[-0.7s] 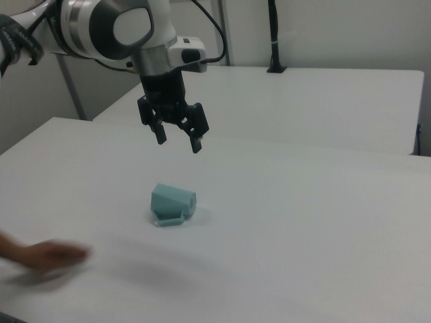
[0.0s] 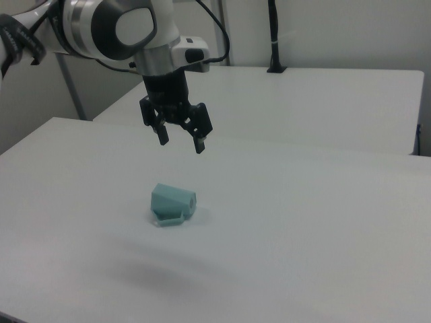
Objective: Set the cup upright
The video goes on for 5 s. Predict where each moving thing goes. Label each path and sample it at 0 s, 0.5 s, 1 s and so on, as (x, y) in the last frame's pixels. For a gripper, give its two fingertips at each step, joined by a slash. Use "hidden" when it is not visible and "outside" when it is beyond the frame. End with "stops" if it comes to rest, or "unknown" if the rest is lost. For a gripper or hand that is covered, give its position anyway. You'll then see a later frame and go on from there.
teal mug: (172, 204) (172, 204) (172, 204) (172, 204) (172, 204) (172, 204) (173, 204) (174, 204) (175, 203) (167, 193) (160, 182)
gripper: (200, 149)/(167, 142) (184, 142)/(154, 138) (150, 130)/(130, 137) (129, 137)/(120, 157) (139, 156)/(133, 177) (148, 172)/(145, 190) (160, 175)/(157, 193) (169, 186)/(168, 196) (172, 191)/(172, 193) (167, 170)/(167, 170) (164, 170)/(163, 170)

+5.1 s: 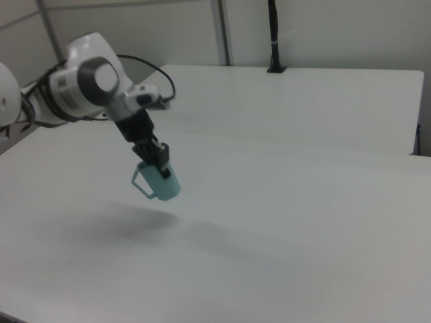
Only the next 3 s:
teal mug: (159, 180) (166, 197) (169, 206) (168, 210) stops
gripper: (167, 175)/(166, 175) (181, 199)/(180, 199) (179, 215)/(178, 214) (180, 220)/(176, 217) (186, 200)/(169, 188) (194, 144)/(168, 133) (199, 148)/(169, 139)

